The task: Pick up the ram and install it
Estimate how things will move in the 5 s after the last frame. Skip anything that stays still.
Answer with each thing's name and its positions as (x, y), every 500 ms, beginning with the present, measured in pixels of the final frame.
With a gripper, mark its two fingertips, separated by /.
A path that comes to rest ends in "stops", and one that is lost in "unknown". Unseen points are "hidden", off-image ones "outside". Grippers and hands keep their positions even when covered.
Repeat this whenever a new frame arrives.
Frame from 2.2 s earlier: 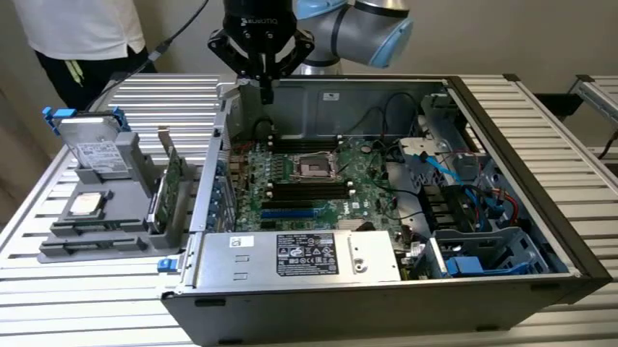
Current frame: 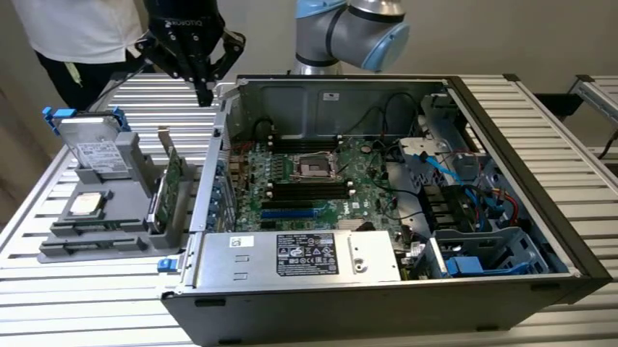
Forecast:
gripper: (209, 101)/(209, 101) (202, 104)/(201, 104) (196, 108)/(196, 108) (189, 111)/(189, 111) (181, 114)/(181, 114) (173, 116)/(173, 116) (164, 119)/(164, 119) (156, 122)/(155, 122) (148, 125)/(148, 125) (143, 128)/(142, 128) (138, 131)/(138, 131)

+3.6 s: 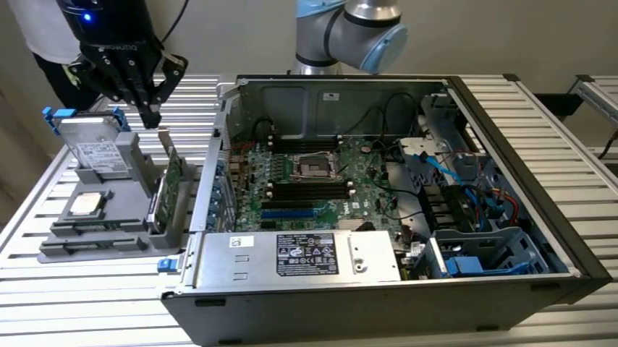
gripper: (154, 123)/(154, 123) (147, 125)/(147, 125) (142, 128)/(142, 128) (137, 132)/(137, 132) (132, 135)/(132, 135) (128, 138)/(128, 138) (123, 141)/(123, 141) (118, 144)/(118, 144) (113, 147)/(113, 147) (108, 150)/(108, 150) (103, 152)/(103, 152)

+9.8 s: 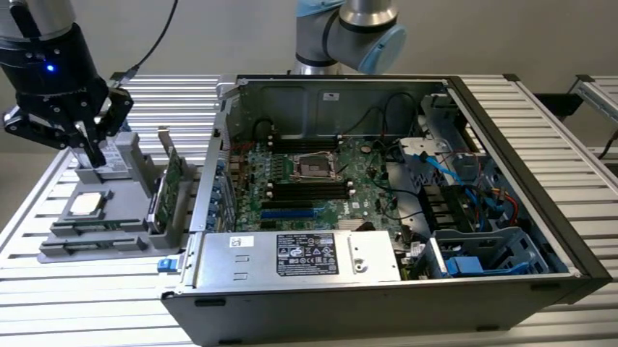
gripper: (98, 161)/(98, 161) (99, 161)/(99, 161) (100, 163)/(100, 163) (100, 164)/(100, 164) (100, 165)/(100, 165) (101, 166)/(101, 166) (102, 167)/(101, 167) (101, 168)/(101, 168) (95, 169)/(95, 169) (88, 170)/(88, 170) (86, 172)/(86, 172)

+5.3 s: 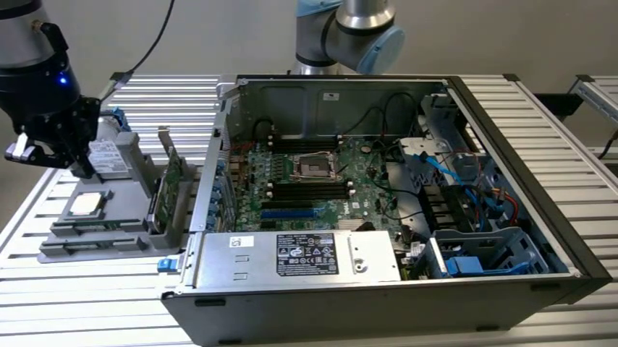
gripper: (84, 173)/(84, 173) (81, 175)/(81, 175) (78, 177)/(78, 177) (76, 179)/(76, 179) (74, 181)/(74, 181) (71, 182)/(70, 184) (70, 179)/(64, 191) (70, 187)/(63, 201) (71, 194)/(65, 209) (74, 200)/(68, 214) (77, 204)/(73, 219)

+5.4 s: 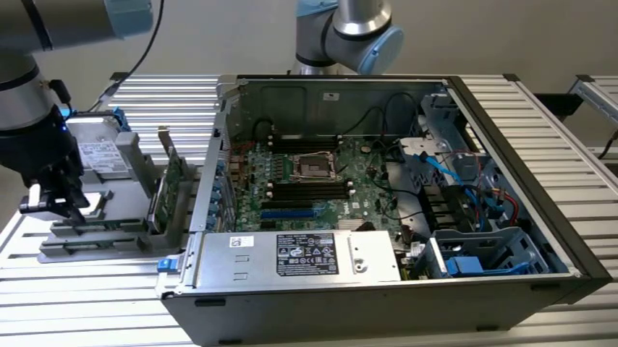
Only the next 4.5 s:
gripper: (80, 208)/(76, 222) (83, 212)/(80, 226) (86, 216)/(83, 230) (90, 221)/(86, 235) (93, 225)/(90, 240) (96, 231)/(93, 245) (99, 234)/(96, 248) stops

